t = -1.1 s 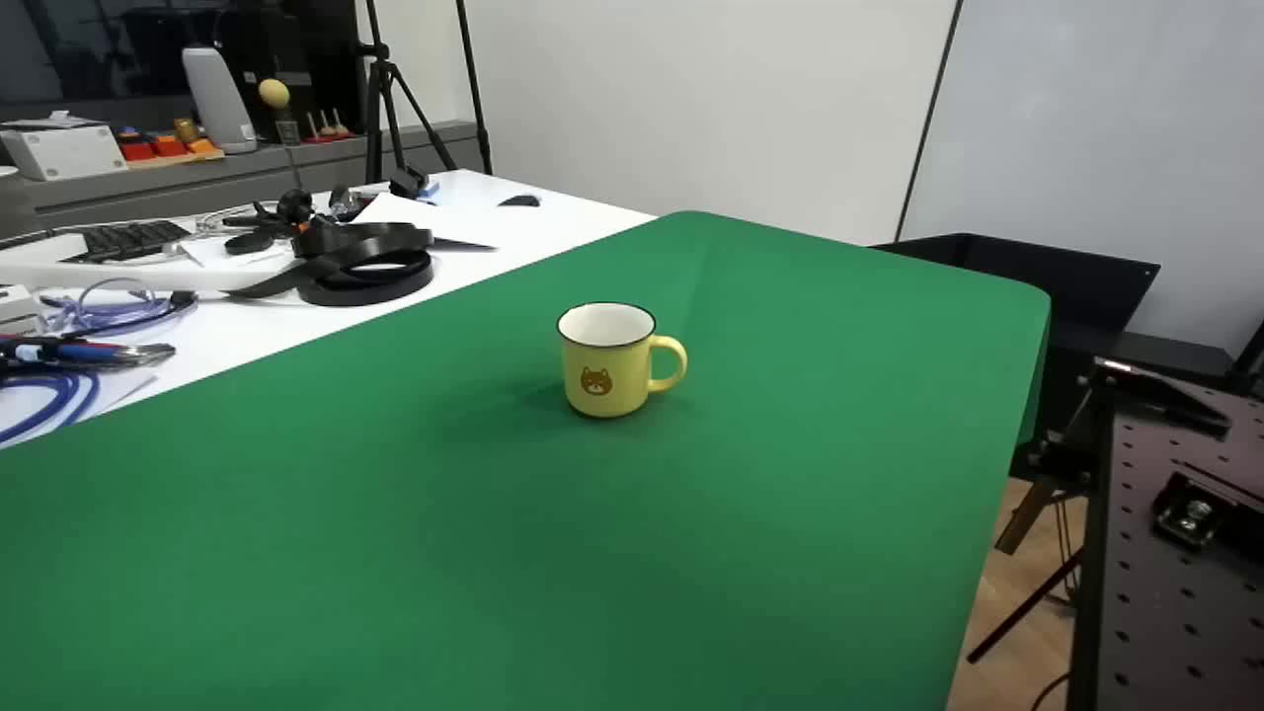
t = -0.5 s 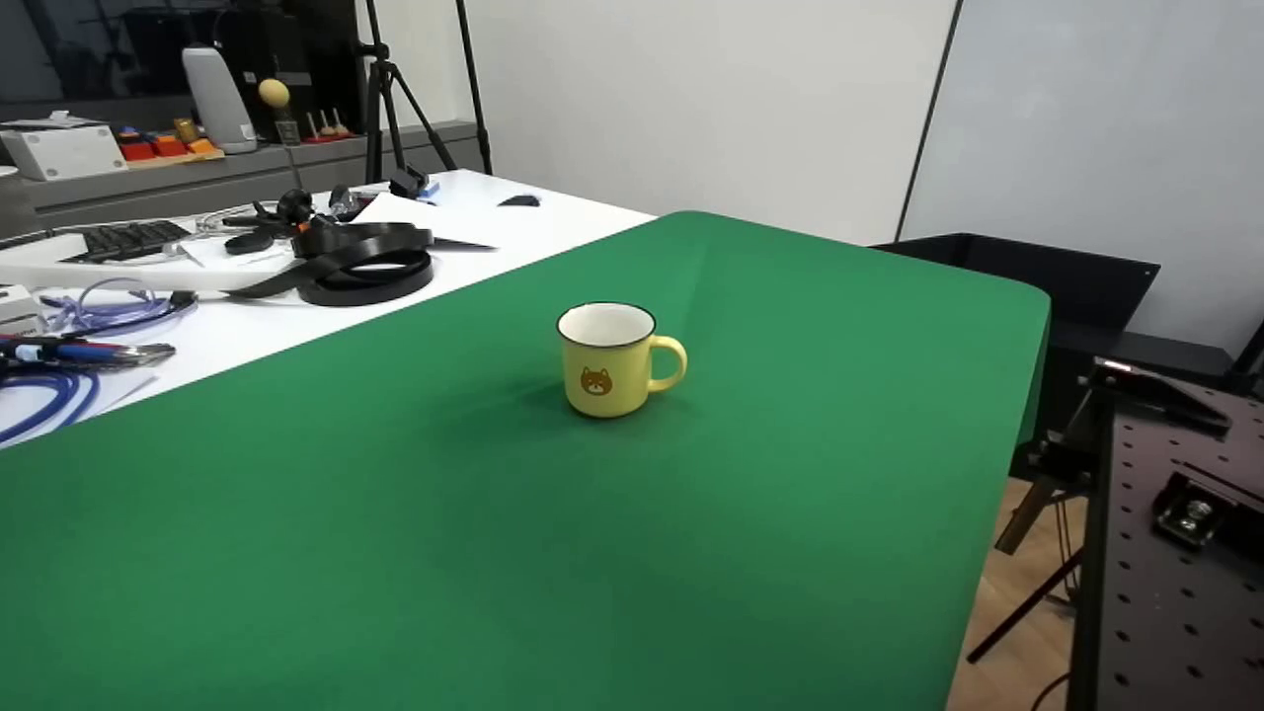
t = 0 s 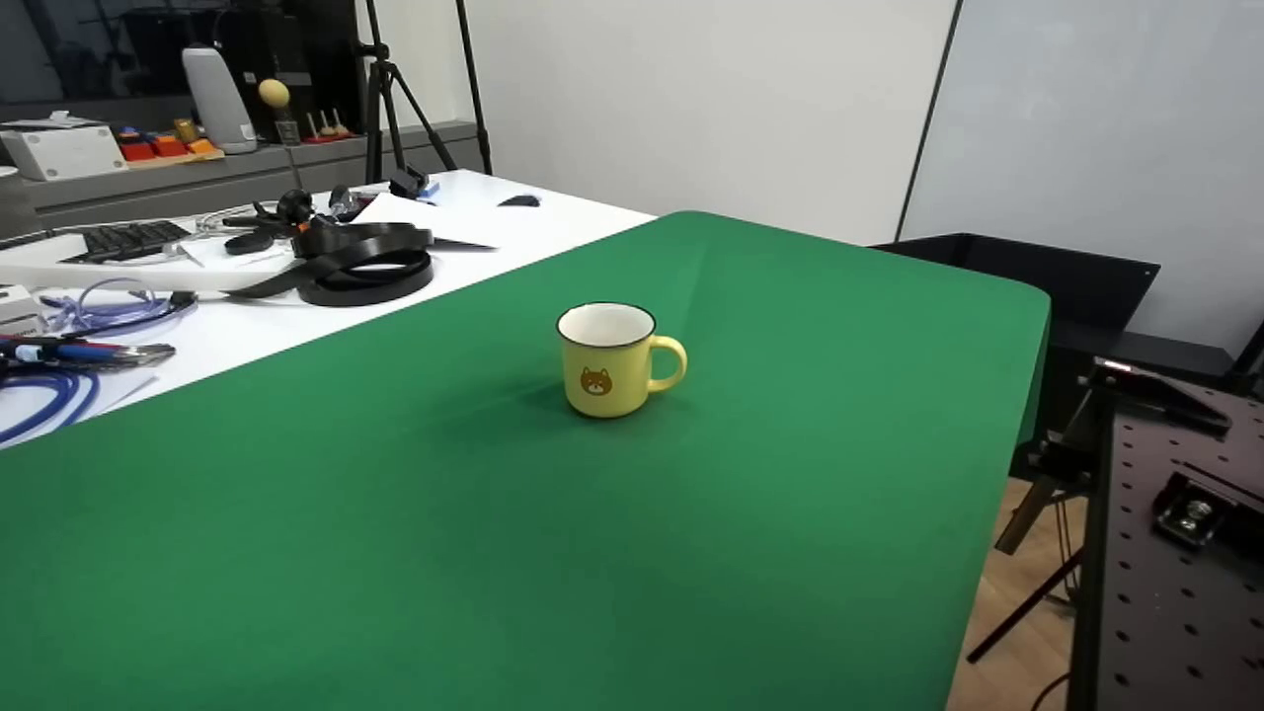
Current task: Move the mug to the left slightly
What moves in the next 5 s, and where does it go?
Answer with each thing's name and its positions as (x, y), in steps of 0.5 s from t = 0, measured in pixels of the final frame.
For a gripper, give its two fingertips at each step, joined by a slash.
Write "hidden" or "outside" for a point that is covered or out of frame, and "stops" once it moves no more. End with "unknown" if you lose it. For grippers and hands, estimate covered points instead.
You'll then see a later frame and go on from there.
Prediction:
black robot gripper: outside (705, 43)/(751, 32) (701, 61)/(747, 45) (680, 184)/(721, 143) (675, 277)/(709, 223) (663, 333)/(693, 276) (579, 404)/(609, 340) (541, 400)/(577, 342) (565, 381)/(588, 344) (594, 356)/(598, 344) (593, 365)/(596, 354)

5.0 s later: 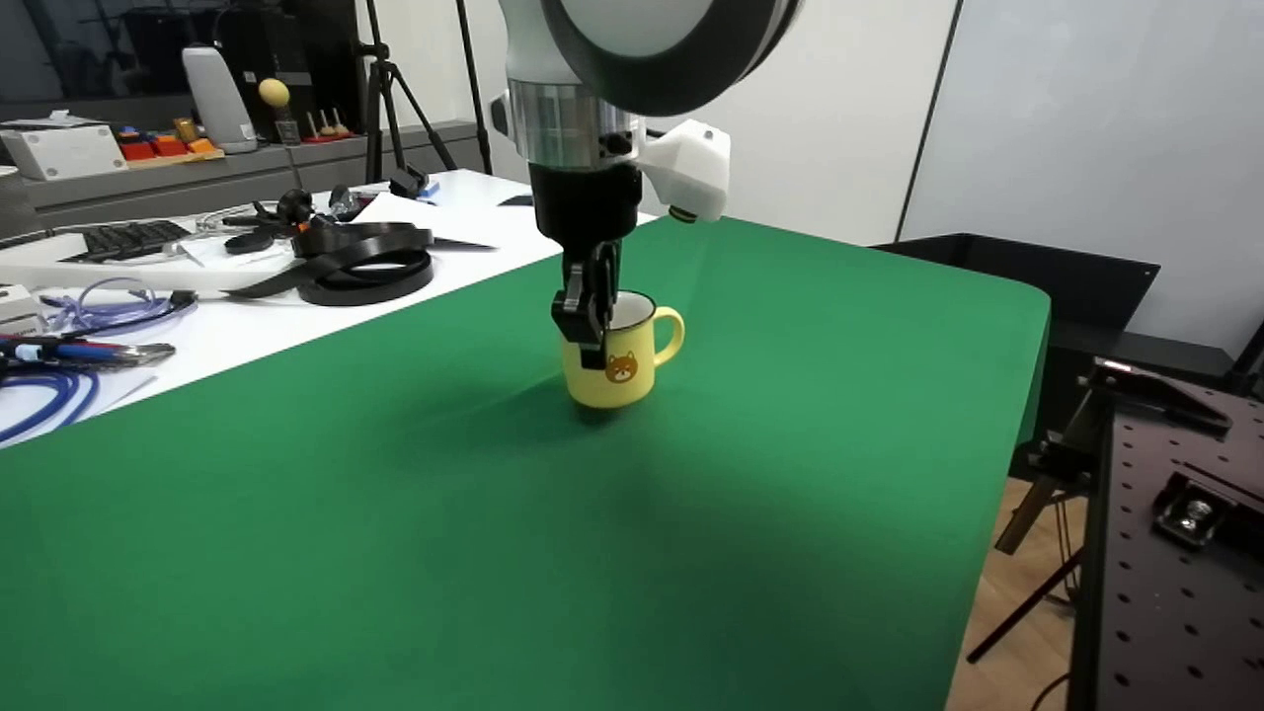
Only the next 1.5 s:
yellow mug with bear print: (614, 350) (610, 375) (608, 397) (608, 417)
black robot gripper: (593, 365)/(596, 354) (591, 395)/(595, 380) (596, 411)/(604, 378) (604, 421)/(616, 361)

